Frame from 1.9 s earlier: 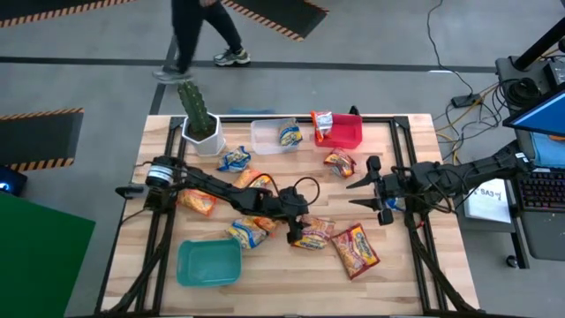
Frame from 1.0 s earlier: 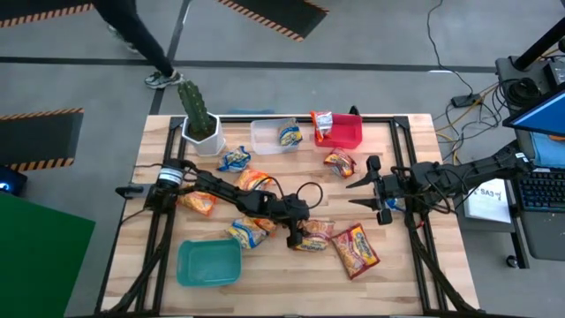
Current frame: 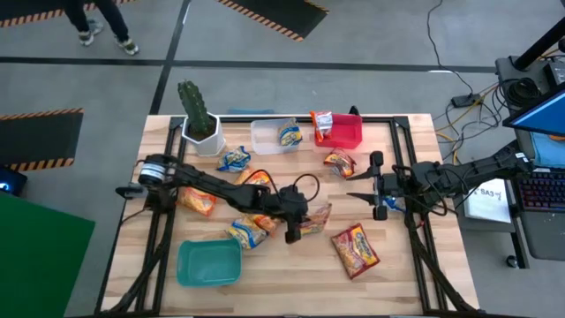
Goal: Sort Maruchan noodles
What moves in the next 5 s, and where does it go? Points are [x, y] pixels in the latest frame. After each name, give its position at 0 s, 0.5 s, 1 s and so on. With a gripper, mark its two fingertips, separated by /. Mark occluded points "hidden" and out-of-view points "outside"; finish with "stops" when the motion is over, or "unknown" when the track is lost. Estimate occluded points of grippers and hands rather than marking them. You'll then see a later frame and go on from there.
dark red noodle packet: [311, 220] [297, 229] [233, 240] [197, 255] [194, 256] stops
robot's left gripper: [310, 220]/[310, 220] [295, 223]/[295, 223] [231, 238]/[231, 238] [203, 250]/[203, 250] [195, 262]/[195, 262] [191, 255]/[191, 255] [188, 249]/[191, 252] [190, 247]/[195, 253] [240, 201]/[242, 208] [235, 192]/[235, 196] [245, 171]/[246, 176]
robot's right gripper: [347, 192]/[346, 181] [347, 190]/[347, 178] [347, 190]/[347, 178] [347, 190]/[346, 178] [347, 190]/[346, 178] [347, 190]/[346, 178] [347, 190]/[346, 178] [347, 190]/[346, 178] [346, 188]/[346, 176] [330, 187]/[332, 179] [318, 167]/[321, 164]

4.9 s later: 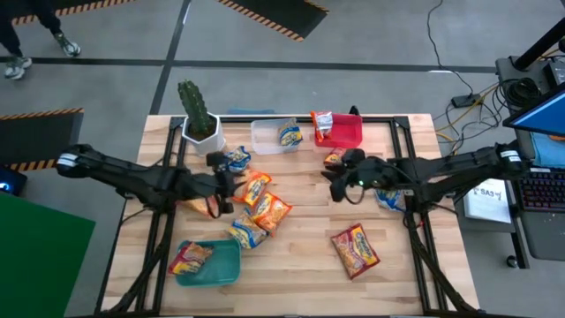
blue noodle packet: [234, 160] [234, 160] [234, 160] [234, 160] [234, 162] [234, 163] [236, 166] [250, 173] [280, 183] [295, 190] [293, 191]
robot's left gripper: [245, 176]/[246, 181] [235, 159]/[237, 163] [228, 150]/[230, 154] [228, 151]/[230, 156] [228, 151]/[230, 156] [228, 151]/[230, 156] [228, 151]/[230, 156] [238, 163]/[239, 168] [244, 169]/[245, 174] stops
robot's right gripper: [321, 171]/[324, 167] [295, 157]/[301, 153] [260, 162]/[268, 148] [239, 169]/[240, 154] [233, 169]/[235, 157] [237, 170]/[238, 164] [235, 164]/[235, 164] [269, 171]/[269, 171] [294, 177]/[294, 177] [296, 198]/[297, 194] [289, 190]/[292, 183]

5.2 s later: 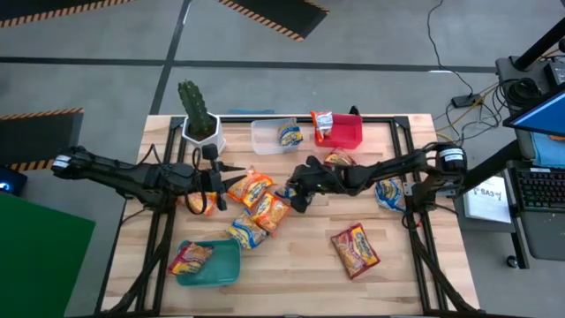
robot's right gripper: [286, 182]/[286, 181] [288, 189]/[288, 189] [289, 200]/[289, 200] [290, 207]/[290, 207] [292, 187]/[292, 187] [289, 189]/[289, 189] [289, 198]/[289, 198] [293, 185]/[293, 185] [294, 189]/[294, 189] [294, 210]/[294, 210] [316, 205]/[316, 205]

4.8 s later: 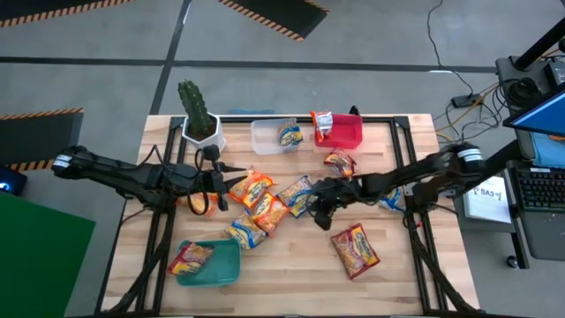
blue noodle packet: [298, 195] [298, 194] [301, 192] [302, 192] [301, 191] [301, 190] [300, 188] [299, 181] [294, 159] [283, 138] [272, 129]
robot's left gripper: [246, 170]/[247, 175] [259, 175]/[260, 180] [281, 185]/[281, 190] [292, 187]/[292, 191] [290, 188]/[289, 192] [290, 189]/[290, 193] [291, 190]/[290, 194] [279, 180]/[279, 184] [249, 161]/[250, 166] [232, 157]/[232, 162] [231, 157]/[232, 162]
robot's right gripper: [308, 209]/[308, 209] [317, 204]/[317, 204] [322, 188]/[322, 188] [325, 202]/[327, 201] [314, 199]/[324, 197] [299, 192]/[309, 191] [302, 187]/[305, 186] [303, 180]/[303, 180] [293, 162]/[293, 162] [286, 127]/[286, 127] [269, 125]/[270, 125]

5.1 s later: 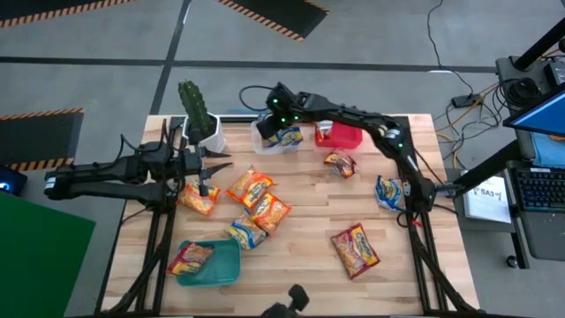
robot's left gripper: [231, 157]/[232, 162] [231, 157]/[232, 162] [232, 157]/[232, 162] [236, 158]/[237, 163] [236, 158]/[237, 163] [236, 158]/[237, 163] [236, 158]/[237, 163] [236, 158]/[237, 163] [236, 159]/[237, 164] [240, 162]/[241, 167] [241, 170]/[242, 175]
robot's right gripper: [267, 126]/[268, 126] [265, 129]/[265, 129] [273, 133]/[273, 133] [265, 131]/[266, 131] [254, 133]/[257, 131] [254, 130]/[256, 128] [283, 124]/[283, 124] [267, 139]/[267, 139] [273, 138]/[273, 138] [274, 163]/[274, 163] [274, 188]/[274, 188]

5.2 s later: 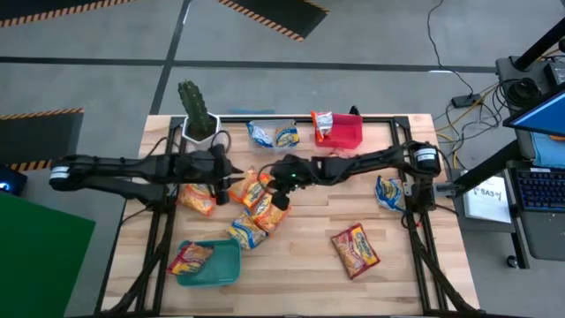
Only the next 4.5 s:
orange noodle packet: [250, 187] [250, 187] [254, 187] [255, 187] [255, 188] [255, 188] [274, 163] [311, 137] [335, 122] [338, 119]
robot's left gripper: [243, 173]/[244, 178] [238, 190]/[239, 194] [248, 192]/[248, 196] [248, 192]/[249, 196] [249, 193]/[249, 196] [246, 190]/[247, 194] [244, 179]/[245, 183] [244, 175]/[245, 179] stops
robot's right gripper: [267, 183]/[267, 183] [275, 175]/[277, 173] [271, 176]/[279, 168] [257, 182]/[265, 174] [252, 186]/[257, 180] [256, 184]/[257, 184] [272, 171]/[272, 170] [313, 140]/[313, 140] [346, 116]/[346, 116] [341, 116]/[342, 116]

